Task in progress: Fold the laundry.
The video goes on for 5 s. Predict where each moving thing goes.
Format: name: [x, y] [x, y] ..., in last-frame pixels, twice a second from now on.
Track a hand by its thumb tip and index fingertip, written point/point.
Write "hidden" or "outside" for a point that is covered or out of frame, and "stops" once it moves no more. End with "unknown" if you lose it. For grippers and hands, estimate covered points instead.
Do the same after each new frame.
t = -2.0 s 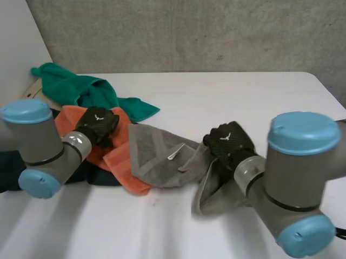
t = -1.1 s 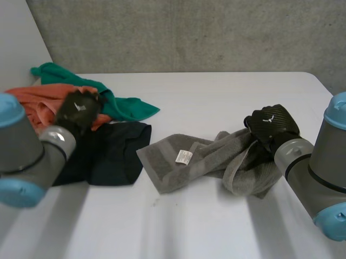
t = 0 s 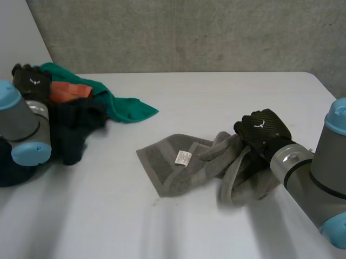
grey towel: [212, 165] [222, 167] [231, 152] [224, 94] [217, 145] [224, 150] [224, 146] [211, 139] [191, 131] [199, 168] [201, 181]
black garment: [46, 139] [55, 148] stops
left robot hand: [48, 97]/[49, 74] [165, 148]/[188, 107] [192, 124]/[208, 93] [166, 94]/[179, 57] [143, 141]/[159, 98] [166, 145]/[189, 96] [201, 135]/[227, 99] [182, 106]/[195, 82] [162, 90]/[175, 55] [146, 180]/[160, 143] [160, 187]/[174, 143]
right robot hand: [252, 153]/[236, 128] [283, 172]/[265, 122] [283, 142]/[272, 117] [272, 85]/[261, 69] [269, 165]/[246, 132] [279, 173]/[252, 122] [282, 177]/[268, 126] [277, 185]/[267, 135] [241, 149]/[236, 123] [236, 131]/[224, 109] [255, 172]/[231, 128]

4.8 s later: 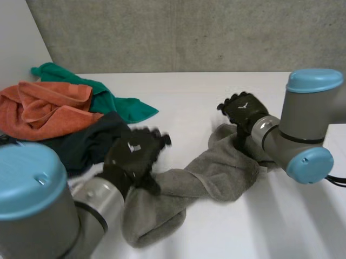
grey towel: [201, 181] [201, 181] [197, 174] [225, 73] [224, 118] [212, 125] [200, 112] [214, 65] [229, 34] [225, 94] [223, 141]
left robot hand: [158, 192]/[170, 142] [163, 179]/[180, 144] [169, 169]/[183, 146] [150, 52]/[159, 30] [154, 124]/[166, 89] [150, 122]/[163, 84] [143, 88]/[154, 50] outside outside outside [114, 166]/[125, 136]
right robot hand: [239, 147]/[218, 108] [279, 211]/[249, 158] [263, 178]/[246, 151] [276, 45]/[264, 32] [262, 115]/[242, 81] [271, 130]/[255, 97] [287, 116]/[279, 93] outside outside outside [318, 172]/[308, 149]

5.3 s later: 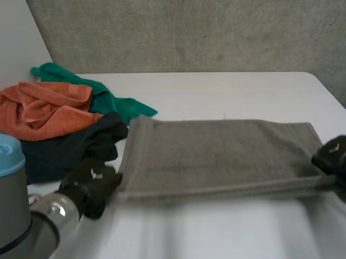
grey towel: [223, 159] [227, 101] [225, 45] [216, 134] [219, 167] [230, 169] [231, 160] [242, 163] [253, 166] [244, 167] [230, 168]
left robot hand: [101, 213]/[119, 181] [118, 177]/[132, 151] outside [113, 150]/[122, 123] [99, 220]/[117, 193] [124, 161]/[137, 136] [138, 129]/[148, 105] [135, 138]/[147, 101] [132, 147]/[145, 98] [133, 153]/[147, 101] [135, 157]/[150, 105]
right robot hand: [336, 185]/[314, 161] [338, 189]/[319, 167] outside [319, 152]/[305, 135] [342, 176]/[325, 159] [330, 151]/[310, 130] [301, 124]/[287, 102] outside outside outside [292, 182]/[274, 158]

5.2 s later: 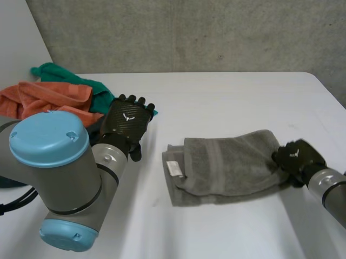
grey towel: [225, 168] [216, 170] [208, 172] [203, 171] [210, 162] [226, 150] [278, 132] [330, 113] stops
left robot hand: [136, 159]/[151, 106] [148, 171]/[159, 118] [159, 182]/[167, 130] [173, 188]/[183, 136] [198, 176]/[232, 119] [218, 165]/[271, 104] [221, 160]/[273, 96] [223, 156]/[276, 89] [188, 137]/[226, 73] [154, 117]/[176, 57] [122, 103]/[131, 40]
right robot hand: [292, 182]/[274, 158] [272, 184]/[254, 152] [253, 185]/[235, 147] [238, 183]/[221, 141] [243, 170]/[228, 132] [247, 159]/[234, 125] outside outside outside outside [300, 101]/[300, 55]

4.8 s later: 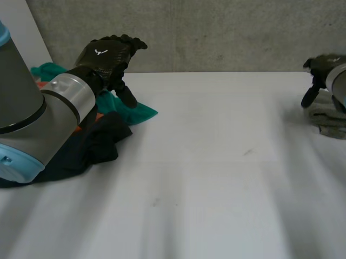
orange towel: [48, 109] [48, 109] [48, 109] [48, 109] [48, 109] [48, 109] [66, 74] [223, 175] stops
left robot hand: [133, 106]/[146, 47] [105, 98]/[109, 30] [95, 99]/[89, 31] [93, 94]/[85, 23] [93, 96]/[86, 26] [57, 124]/[64, 82] [63, 51]/[65, 19] [194, 151]/[210, 99] [98, 142]/[107, 115] [114, 147]/[126, 107] [132, 154]/[147, 103]
right robot hand: [304, 105]/[304, 66] [293, 95]/[295, 37] [255, 94]/[255, 32] [256, 94]/[256, 32] [255, 94]/[256, 31] [256, 99]/[251, 37] [259, 105]/[254, 46] [268, 112]/[262, 57] [241, 181]/[215, 138] [273, 172]/[242, 129] [302, 163]/[266, 121]

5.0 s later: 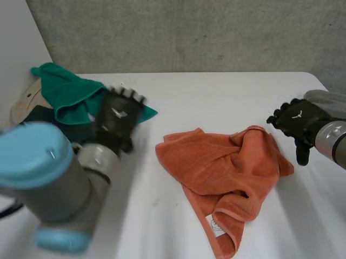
orange towel: [223, 175] [221, 167] [208, 114] [195, 61] [188, 71] [188, 149] [184, 150] [180, 152] [187, 148] [203, 140] [214, 135]
black garment: [54, 147] [54, 147] [54, 147] [54, 147] [54, 147] [54, 147] [54, 147] [54, 147] [56, 148] [60, 151] [62, 152]
left robot hand: [129, 151]/[144, 99] [206, 229]/[220, 171] outside outside outside [128, 164]/[141, 130] [114, 168]/[128, 136] [100, 173]/[115, 142] [90, 156]/[104, 128] [84, 122]/[94, 99] [80, 100]/[88, 80]
right robot hand: [303, 163]/[268, 121] [279, 142]/[242, 110] [283, 92]/[257, 69] [286, 42]/[272, 27] [278, 67]/[267, 51] [259, 168]/[242, 142] [260, 168]/[245, 142] [261, 167]/[247, 142] [281, 151]/[264, 125] [315, 122]/[293, 96] [336, 104]/[312, 77]

